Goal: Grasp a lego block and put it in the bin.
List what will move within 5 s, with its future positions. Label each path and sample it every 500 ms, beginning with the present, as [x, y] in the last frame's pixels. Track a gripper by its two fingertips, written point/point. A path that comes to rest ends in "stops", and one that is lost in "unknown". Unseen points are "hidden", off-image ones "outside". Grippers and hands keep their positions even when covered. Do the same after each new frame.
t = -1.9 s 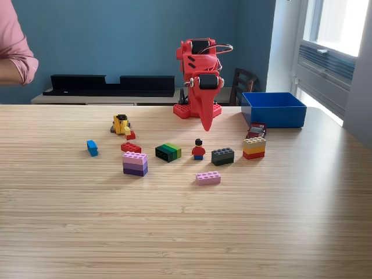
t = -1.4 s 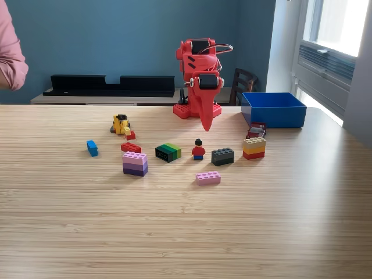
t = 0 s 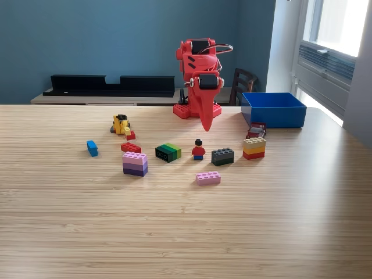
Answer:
gripper: [208, 131]/[208, 131] [208, 131]/[208, 131] [207, 131]/[207, 131] [208, 120]/[208, 120] [173, 86]/[170, 84] [122, 89]/[94, 83] [128, 99]/[98, 96] [130, 107]/[103, 105] [127, 119]/[103, 116] [137, 133]/[116, 134] [133, 134]/[122, 135]

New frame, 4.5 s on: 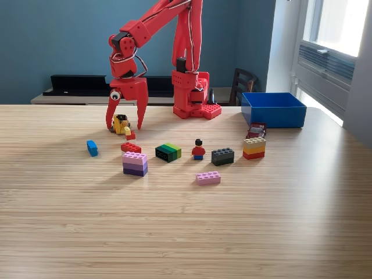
yellow toy excavator: [120, 124] [122, 125] [135, 120] [159, 121] [164, 121] [164, 121] [165, 121] [167, 121] [169, 121] stops
gripper: [137, 133]/[116, 134] [133, 134]/[122, 135] [143, 128]/[132, 130] [139, 100]/[139, 100] [157, 104]/[157, 104] [165, 105]/[156, 112] [166, 106]/[156, 115] [165, 120]/[157, 128] [163, 122]/[155, 129] [168, 118]/[161, 125] [170, 124]/[165, 131]

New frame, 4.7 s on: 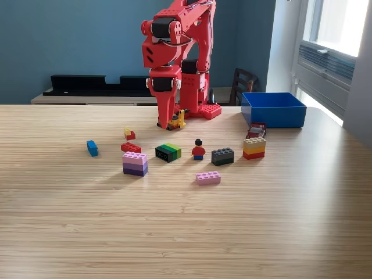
gripper: [169, 123]/[164, 129] [173, 125]/[167, 133] [175, 126]/[168, 133] [175, 126]/[168, 133] [175, 126]/[168, 133] [175, 126]/[168, 133] [169, 125]/[162, 130] [173, 125]/[167, 130] [176, 125]/[170, 127] [178, 126]/[170, 126] [174, 125]/[165, 125]

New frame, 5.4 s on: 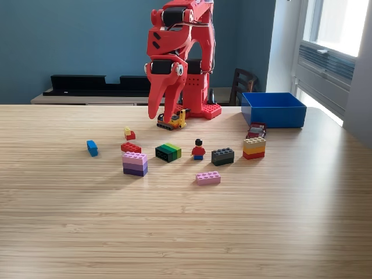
dark gray lego block: [223, 156] [223, 156] [223, 156] [223, 156] [222, 144] [252, 97] [263, 83] [259, 85] hidden hidden hidden
gripper: [165, 125]/[153, 122] [185, 135]/[186, 138] [208, 156]/[218, 165] [225, 163]/[228, 165] [223, 155]/[224, 156] [256, 100]/[260, 101] [264, 87]/[268, 88] [257, 89]/[267, 91] [273, 89]/[276, 89] [239, 97]/[239, 97] [219, 98]/[219, 98]

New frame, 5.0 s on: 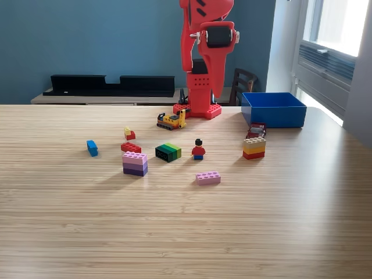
dark red toy car: [256, 133] [256, 133] [256, 133] [256, 133] [257, 133] [258, 133] [258, 134] [264, 132] [267, 122] [285, 102] [280, 104]
gripper: [219, 98]/[219, 98] [202, 104]/[202, 104] [219, 114]/[219, 114] [241, 113]/[241, 113] [244, 131]/[258, 134] [252, 121]/[276, 128] [247, 136]/[269, 142] [247, 142]/[258, 145] [262, 125]/[273, 129] [283, 105]/[294, 108] [280, 100]/[289, 103]

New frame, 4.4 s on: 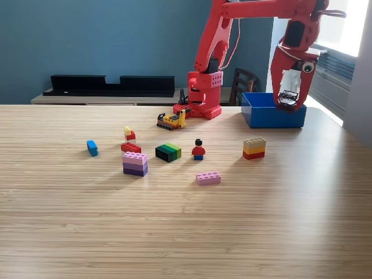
dark red toy car: [287, 101] [281, 104] [275, 107] [271, 109] hidden hidden hidden hidden hidden hidden hidden
gripper: [279, 107]/[290, 110] [284, 100]/[294, 103] [269, 99]/[278, 103] [271, 100]/[285, 105] [316, 81]/[316, 81] [259, 85]/[259, 85] [229, 87]/[229, 87] [226, 87]/[226, 87] [178, 115]/[178, 115] [120, 136]/[112, 137] [136, 146]/[125, 150]

